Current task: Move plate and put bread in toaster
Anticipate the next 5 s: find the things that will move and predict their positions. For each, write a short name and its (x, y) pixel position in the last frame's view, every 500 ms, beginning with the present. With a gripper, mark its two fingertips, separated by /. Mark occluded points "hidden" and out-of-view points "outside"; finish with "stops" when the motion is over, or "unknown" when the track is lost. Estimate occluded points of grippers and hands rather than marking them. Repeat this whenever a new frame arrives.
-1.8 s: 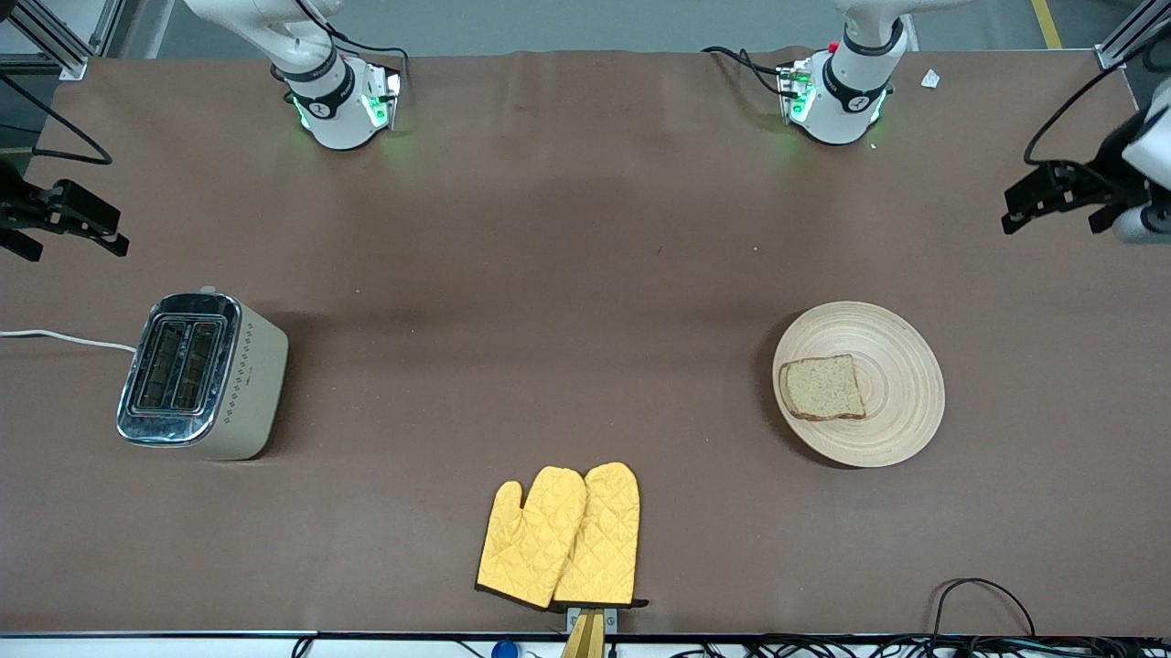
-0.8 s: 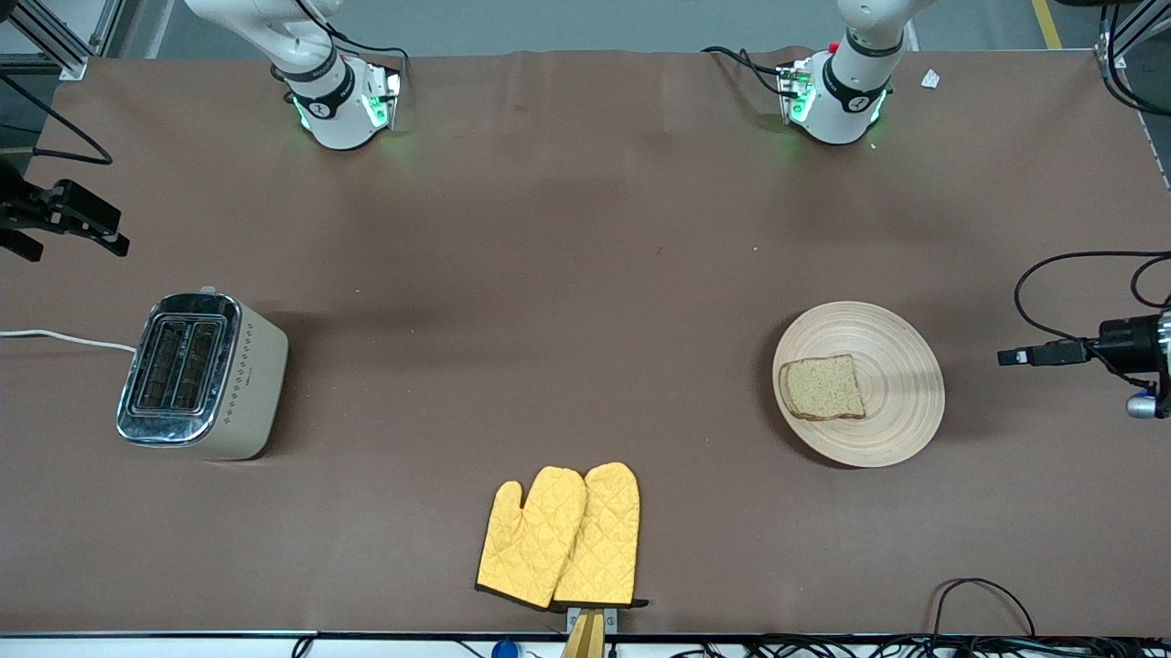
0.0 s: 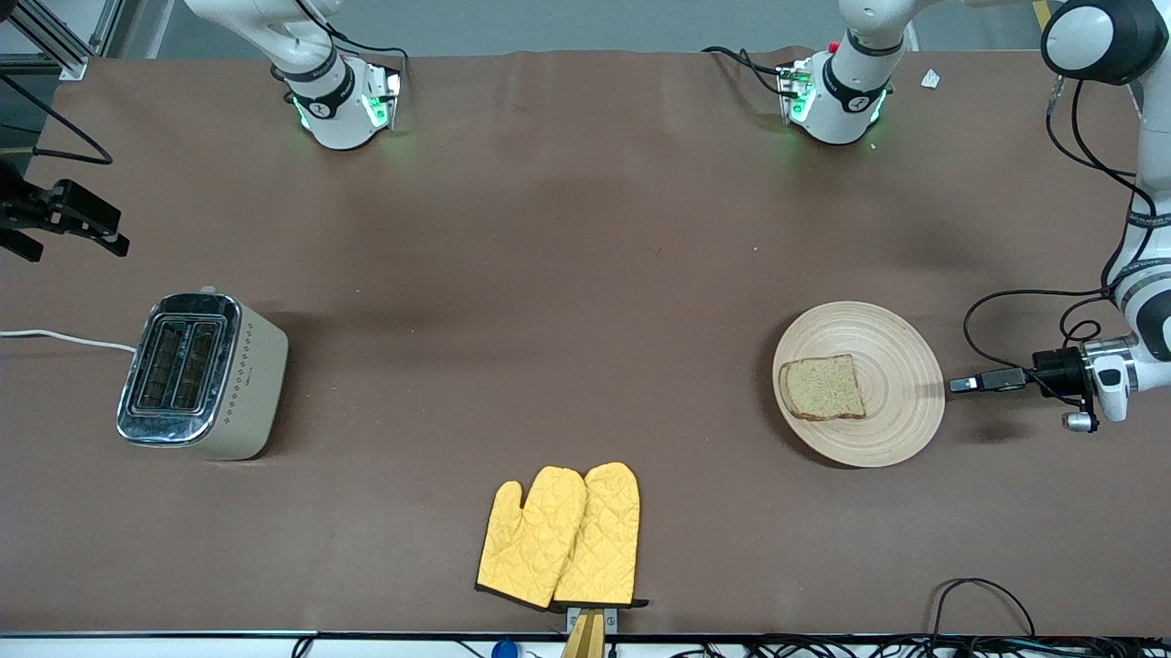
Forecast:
round wooden plate: (858, 384) (858, 384) (858, 384) (852, 383) (828, 373) (761, 358) (632, 352) (565, 334) (550, 327) stops
slice of bread: (822, 387) (822, 387) (821, 387) (814, 387) (787, 377) (720, 361) (593, 356) (528, 338) (515, 331) stops
robot's left gripper: (952, 387)/(954, 388) (935, 390)/(936, 392) (925, 390)/(926, 392) (920, 389)/(920, 389) (893, 386)/(893, 387) (835, 377)/(836, 378) (700, 369)/(702, 371) (620, 343)/(622, 344) (613, 340)/(615, 342) (605, 340)/(611, 344) (610, 381)/(628, 383)
robot's right gripper: (44, 255)/(124, 250) (47, 255)/(127, 250) (48, 255)/(128, 250) (85, 259)/(161, 253) (125, 239)/(194, 231) (233, 278)/(294, 273) (326, 340)/(379, 337) (401, 365)/(451, 361) (429, 353)/(476, 349) (469, 325)/(513, 326) (461, 329)/(501, 331)

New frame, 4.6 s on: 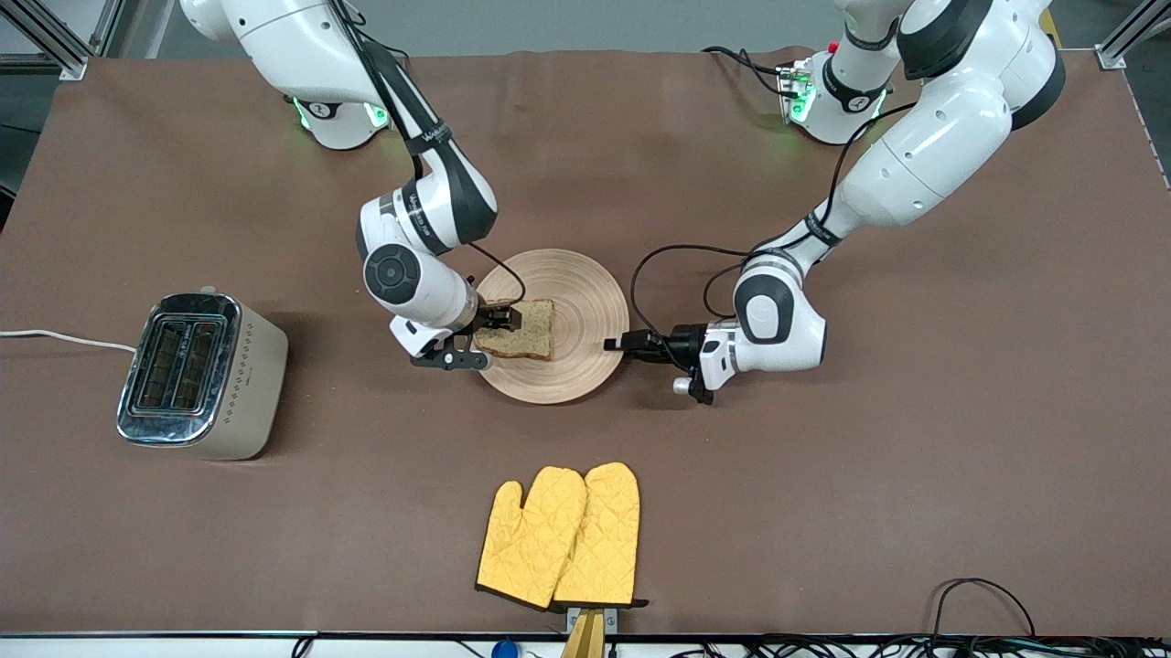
robot's left gripper: (604, 346)/(614, 352) (617, 398)/(635, 397) (748, 464)/(763, 460) (944, 436)/(967, 433) (989, 380)/(1032, 377) (967, 302)/(1034, 299) (998, 223)/(1074, 220) (976, 185)/(1056, 183) (968, 189)/(1049, 188) (972, 196)/(1053, 195) (970, 217)/(1049, 216)

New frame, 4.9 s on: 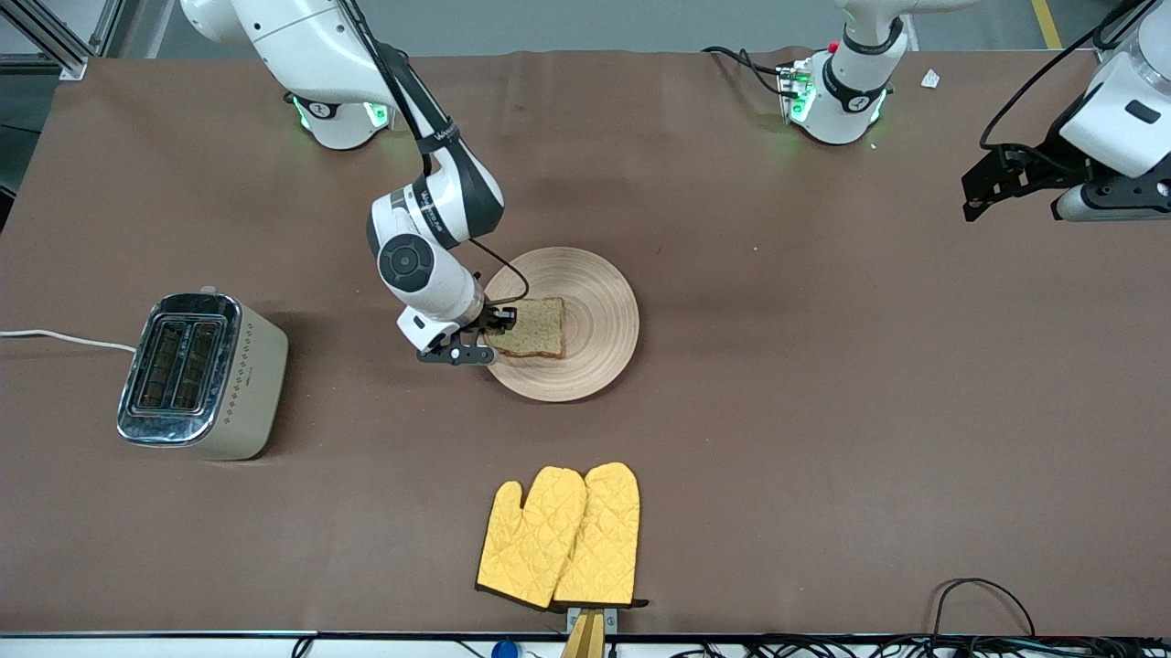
slice of bread: (523, 327) (500, 326) (476, 325) (445, 323) (292, 312) (223, 324) (198, 348) (183, 362) hidden hidden (185, 371)
robot's left gripper: (970, 215)/(1050, 214) (968, 220)/(1047, 219) (968, 221)/(1048, 220) (968, 224)/(1047, 223) (968, 227)/(1047, 226) (970, 229)/(1048, 228) (980, 232)/(1058, 229) (1006, 233)/(1086, 228) stops
robot's right gripper: (482, 329)/(501, 329) (483, 332)/(500, 333) (493, 334)/(494, 334) (415, 310)/(417, 310) (226, 282)/(229, 282) (154, 292)/(157, 292) (118, 319)/(121, 319) (119, 342)/(122, 342) (119, 362)/(122, 363) (137, 371)/(168, 374) (140, 370)/(215, 385)

